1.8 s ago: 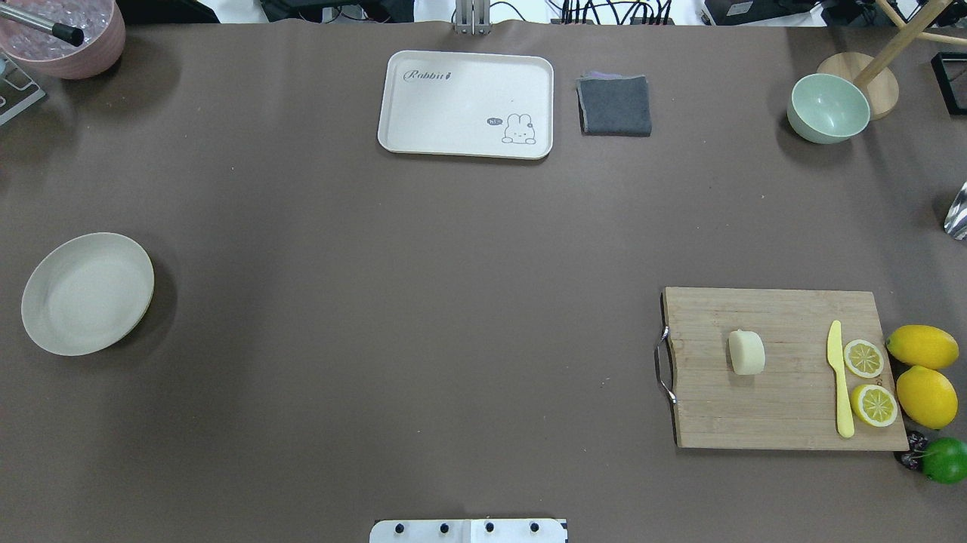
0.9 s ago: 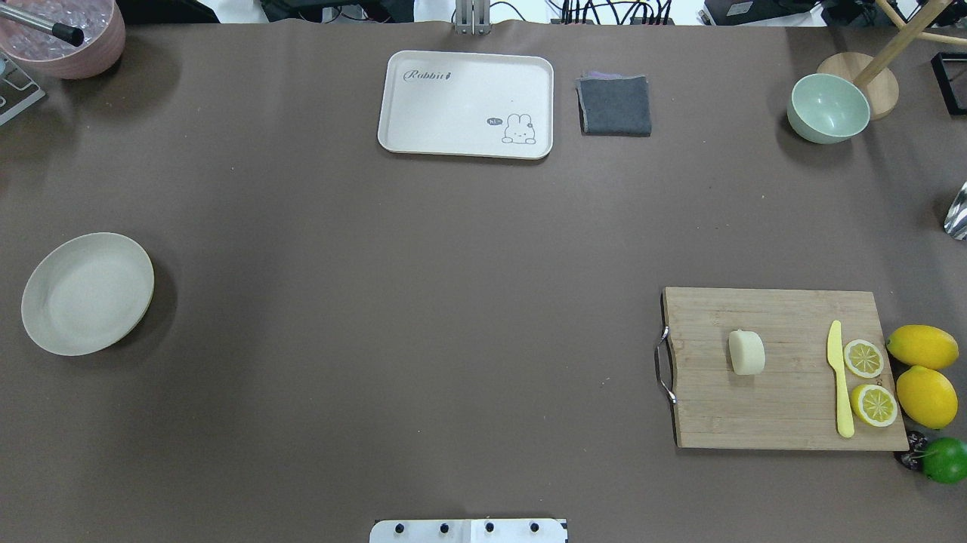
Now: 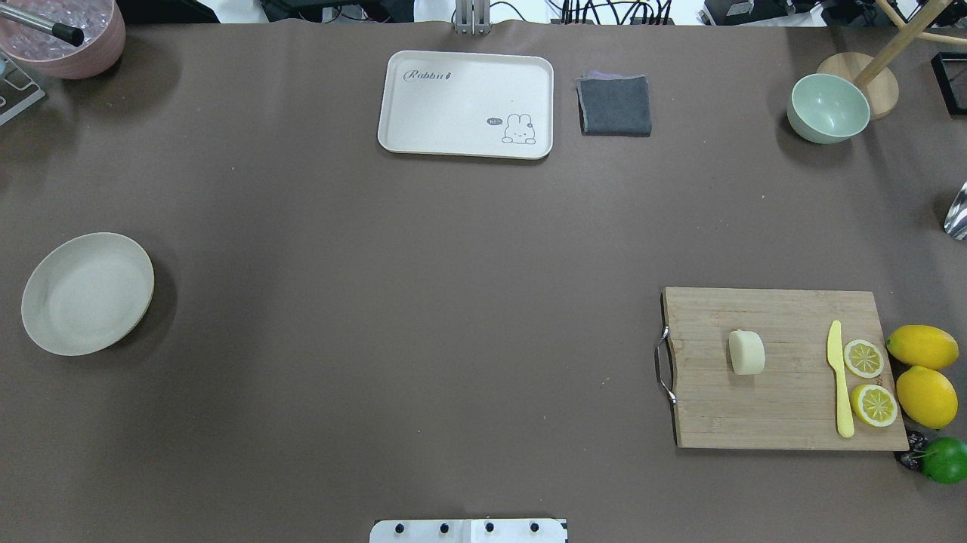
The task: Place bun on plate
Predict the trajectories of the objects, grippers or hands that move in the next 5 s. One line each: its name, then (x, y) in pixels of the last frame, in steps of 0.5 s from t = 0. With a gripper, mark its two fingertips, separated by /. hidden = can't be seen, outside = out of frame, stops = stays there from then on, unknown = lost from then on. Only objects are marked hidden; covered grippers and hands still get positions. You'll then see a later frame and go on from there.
robot's left gripper: outside outside outside outside outside outside outside outside outside outside/(15, 230) (6, 262)/(50, 262)
robot's right gripper: outside outside outside outside outside outside outside outside (882, 201)/(936, 209) (815, 228)/(870, 239) (781, 258)/(837, 265)

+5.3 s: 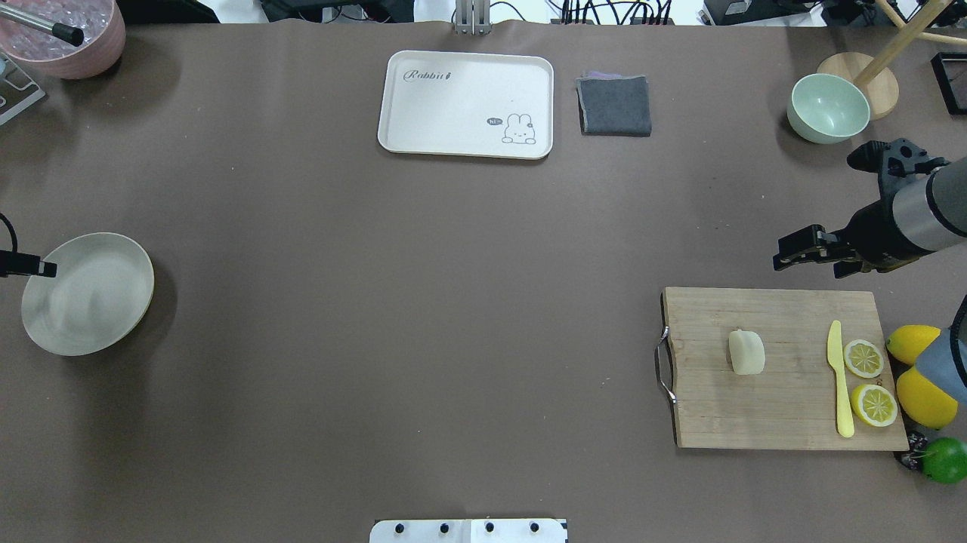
round cream plate: (88, 294) (90, 294) (98, 278) (135, 200) (245, 169) (299, 165) (387, 192) (430, 259) (443, 287) stops
small white bun: (746, 351) (746, 351) (746, 351) (746, 351) (746, 351) (746, 351) (746, 351) (746, 351) (745, 353) (742, 352) (685, 336)
robot's left gripper: (14, 276)/(53, 277) (37, 283)/(40, 283) (45, 276)/(46, 276) (74, 206)/(75, 205) (182, 178)/(183, 178) (260, 173)/(262, 172) (326, 208)/(328, 208) (376, 279)/(377, 278) (382, 295)/(385, 294) (356, 296)/(403, 282) (301, 263)/(354, 249)
robot's right gripper: (774, 266)/(831, 272) (768, 271)/(824, 277) (763, 269)/(819, 275) (753, 272)/(809, 278) (718, 300)/(775, 303) (716, 332)/(773, 332) (726, 350)/(783, 349) (724, 352)/(781, 351) (727, 352)/(770, 351) (741, 351)/(748, 350) (697, 321)/(703, 321)

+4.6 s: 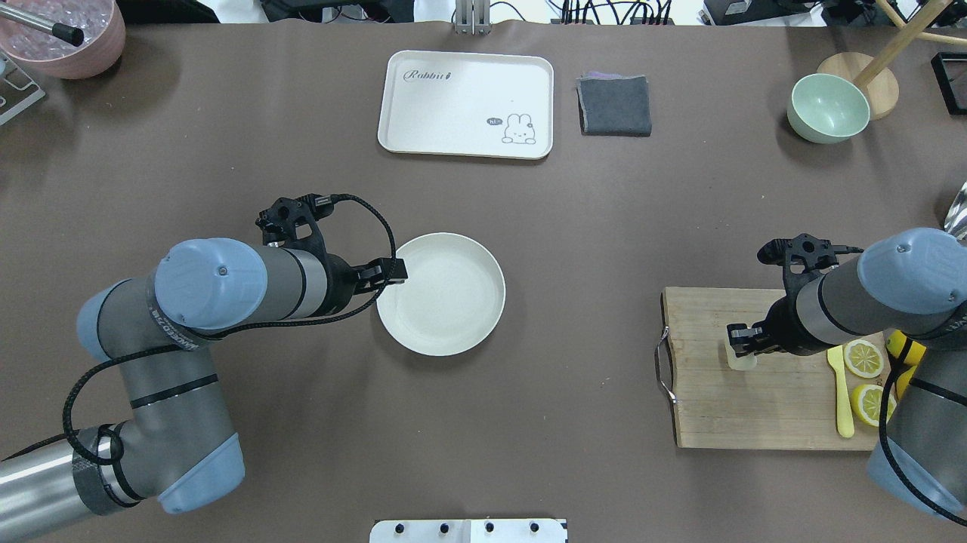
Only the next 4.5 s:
small white bun: (740, 350) (669, 333) (598, 315) (516, 299) (453, 291) (448, 298) stops
robot's left gripper: (348, 292)/(399, 276) (277, 253)/(331, 243) (149, 210)/(207, 218) (82, 209)/(141, 216) (38, 230)/(98, 234) (28, 231)/(88, 234) outside/(56, 237) outside outside outside
robot's right gripper: (738, 347)/(745, 347) (675, 312)/(682, 313) (568, 303)/(573, 303) (487, 291)/(492, 291) (452, 289)/(460, 289) (429, 284)/(474, 285) (436, 264)/(495, 265) (586, 207)/(650, 205) (855, 160)/(921, 147) outside

